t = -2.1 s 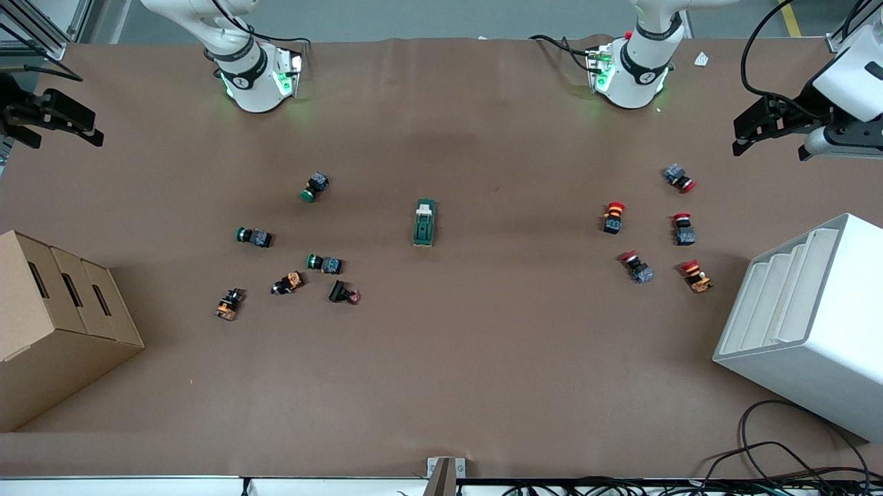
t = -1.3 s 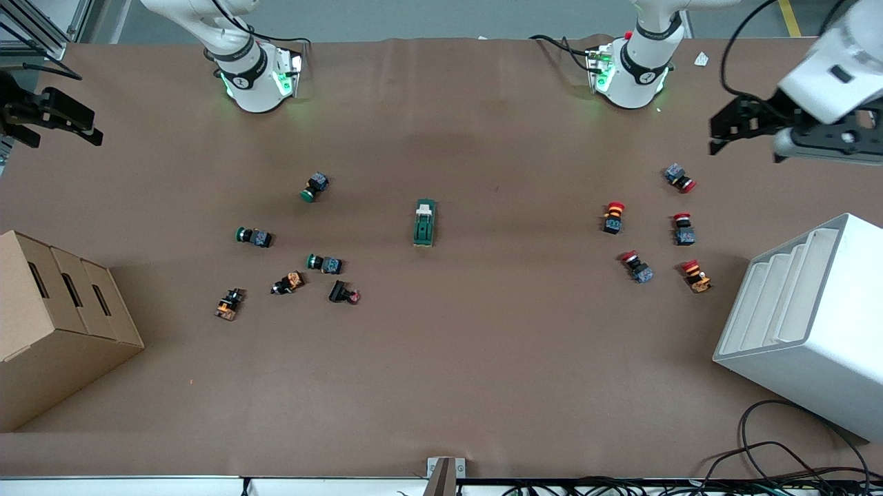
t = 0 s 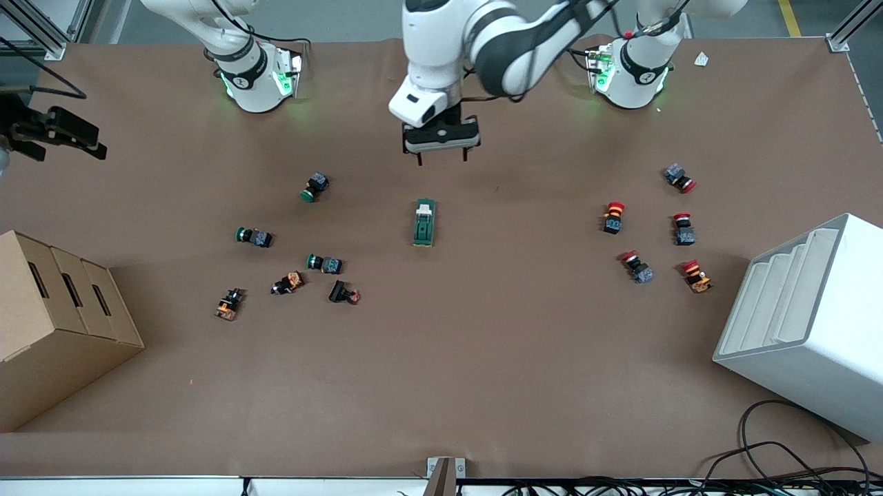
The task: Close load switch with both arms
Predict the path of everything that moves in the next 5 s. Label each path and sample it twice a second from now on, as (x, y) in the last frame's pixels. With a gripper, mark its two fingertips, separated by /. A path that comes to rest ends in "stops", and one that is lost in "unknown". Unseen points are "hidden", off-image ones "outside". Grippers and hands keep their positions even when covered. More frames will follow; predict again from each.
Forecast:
robot's left gripper: (421, 163)/(462, 158) (407, 183)/(443, 178) (409, 193)/(443, 191) (415, 202)/(448, 202) stops
robot's right gripper: (46, 156)/(103, 154) (54, 196)/(107, 196) (118, 204)/(164, 215) (241, 229)/(277, 249) (332, 227)/(362, 250) (395, 222)/(420, 244) (412, 212)/(437, 232) (417, 205)/(443, 224) (420, 208)/(445, 226) (419, 210)/(443, 230) (418, 222)/(443, 244)

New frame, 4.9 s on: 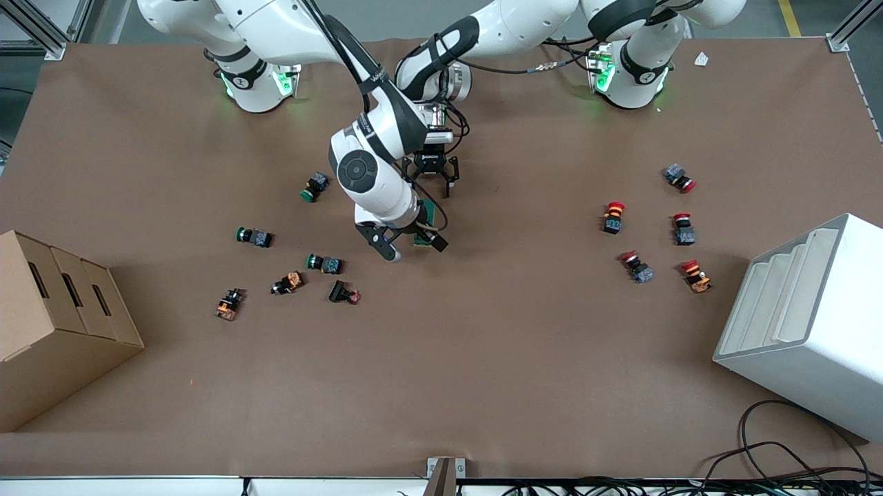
robot's left gripper: (415, 199)/(447, 198) (416, 199)/(447, 198) (416, 199)/(447, 198) (416, 199)/(447, 198) (416, 199)/(447, 198) (416, 199)/(447, 197) (413, 191)/(444, 184) (411, 188)/(452, 180) (476, 206)/(526, 197) (577, 223)/(633, 213) (722, 201)/(784, 194)
robot's right gripper: (418, 222)/(442, 244) (419, 221)/(444, 244) (421, 226)/(445, 249) (421, 234)/(445, 256) (412, 247)/(437, 269) (355, 267)/(386, 285) (220, 264)/(263, 269) (95, 245)/(145, 246) (66, 239)/(119, 241) (76, 234)/(129, 234) (62, 223)/(118, 222)

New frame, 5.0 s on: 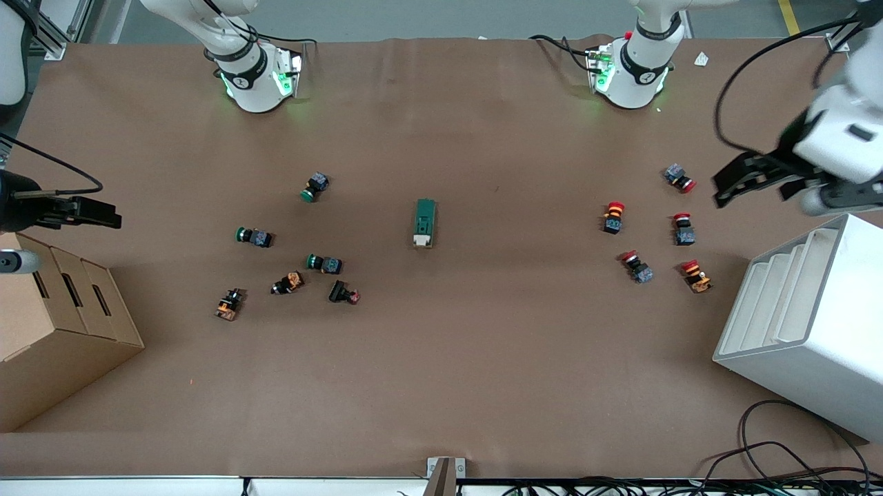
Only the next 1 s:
robot's left gripper: (722, 201)/(784, 194) (769, 167)/(830, 167) (767, 161)/(829, 162)
robot's right gripper: (62, 223)/(118, 222) (48, 193)/(105, 192) (33, 153)/(92, 155)

